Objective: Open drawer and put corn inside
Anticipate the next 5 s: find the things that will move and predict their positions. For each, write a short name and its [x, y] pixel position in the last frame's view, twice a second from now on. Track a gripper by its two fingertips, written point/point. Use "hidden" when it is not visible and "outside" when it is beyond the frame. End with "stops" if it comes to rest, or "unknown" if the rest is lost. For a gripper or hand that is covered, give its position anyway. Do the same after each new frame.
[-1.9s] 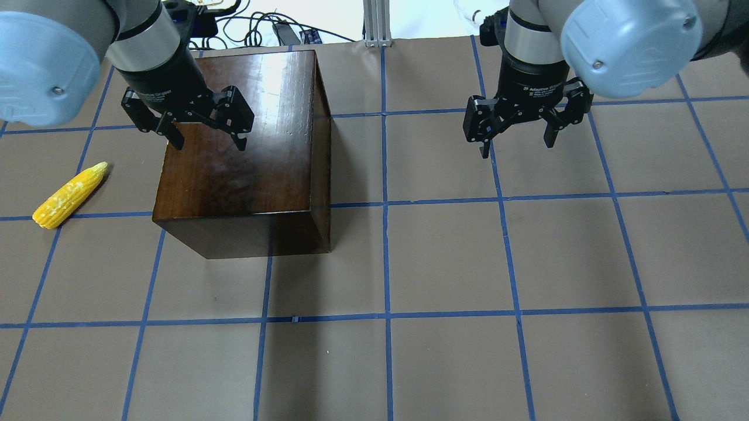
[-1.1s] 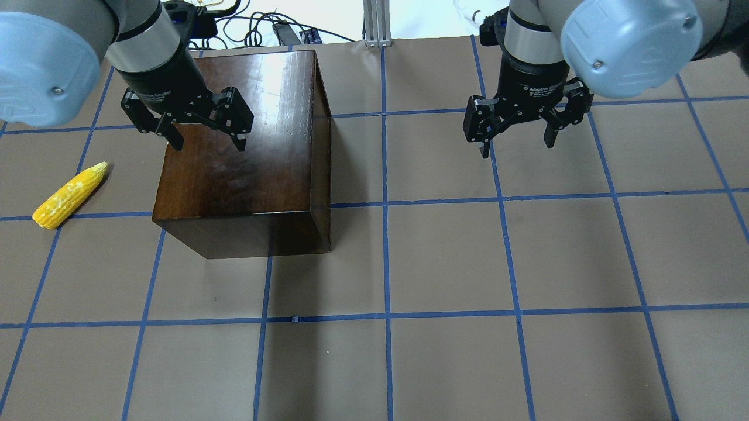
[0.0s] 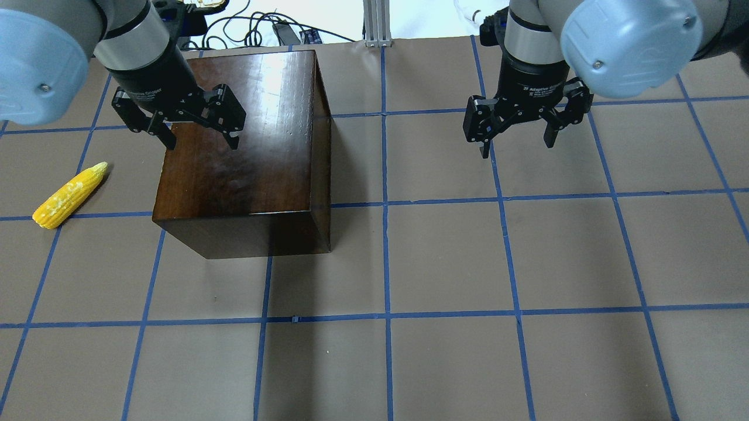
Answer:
robot's left gripper: [177, 145]/[234, 144] [178, 146]/[235, 144] [179, 139]/[235, 138] [141, 131]/[198, 127] [87, 130]/[142, 121] [51, 144]/[99, 135] [65, 147]/[107, 141] [92, 152]/[129, 145] [116, 156]/[148, 146] [133, 157]/[162, 145] [143, 160]/[171, 147]

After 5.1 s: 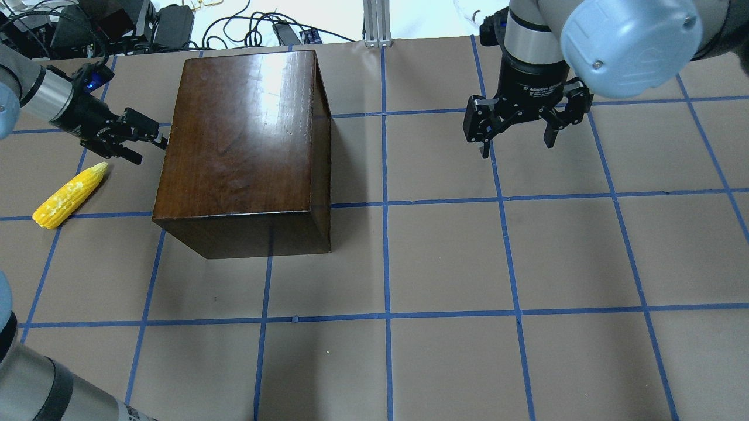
wooden drawer with pale interior: hidden hidden hidden hidden [201, 152] [198, 152] [192, 153] [186, 153] [181, 154] [171, 155] [156, 156]
robot's left gripper: [145, 162]/[172, 149] [153, 167]/[179, 154] [157, 171]/[183, 158] [158, 173]/[183, 160] [154, 171]/[179, 158] [151, 170]/[176, 160] [144, 168]/[171, 159] [135, 166]/[163, 158] [128, 164]/[156, 158] [118, 161]/[147, 156] [100, 161]/[130, 157]

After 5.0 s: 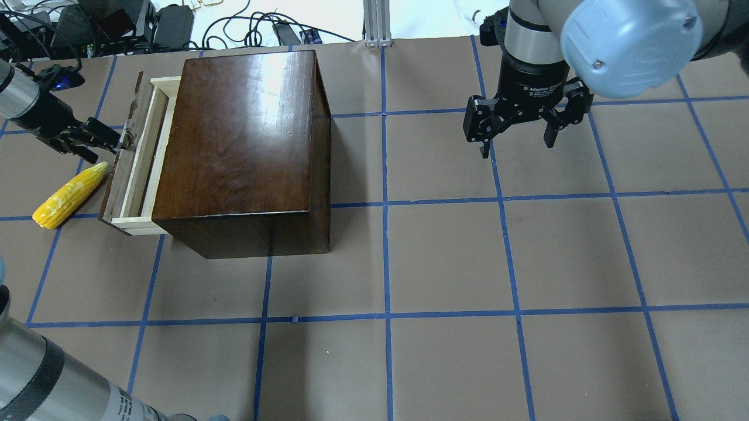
yellow corn cob: [70, 195] [70, 195] [70, 195] [70, 195] [70, 195] [70, 195] [70, 195] [70, 195] [68, 193] [51, 173] [40, 144]
robot's left gripper: [100, 161]/[130, 157] [92, 160]/[121, 158] [85, 160]/[115, 158] [67, 153]/[98, 151] [36, 157]/[67, 162] [36, 174]/[63, 187] [46, 189]/[69, 205] [53, 195]/[74, 211] [60, 199]/[70, 206] [45, 182]/[56, 188] [32, 154]/[44, 157]

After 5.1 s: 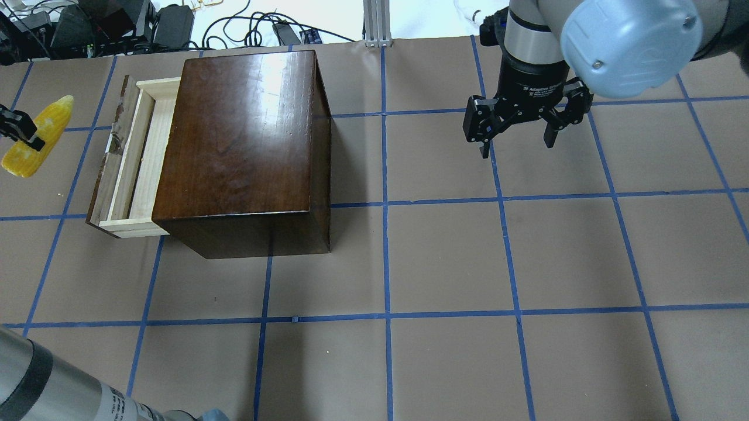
yellow corn cob: [37, 137] [63, 108] [114, 107] [137, 124] [144, 131] [150, 136] [156, 142] stops
robot's left gripper: [31, 146]/[41, 148] [51, 119]/[62, 119] [104, 116]/[115, 113] [134, 134]/[145, 132] [145, 146]/[155, 144] [154, 150]/[163, 148] [139, 149]/[170, 140] [127, 139]/[166, 128] [101, 120]/[144, 110] [123, 104]/[173, 98] [170, 111]/[221, 109]

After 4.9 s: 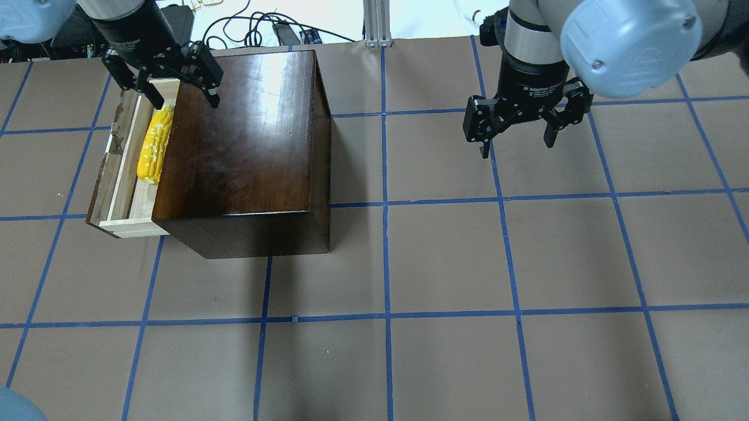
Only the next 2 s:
robot's left gripper: [160, 104]/[210, 102] [183, 128]/[236, 126] [186, 147]/[242, 144] [182, 157]/[238, 154] [178, 156]/[235, 154]

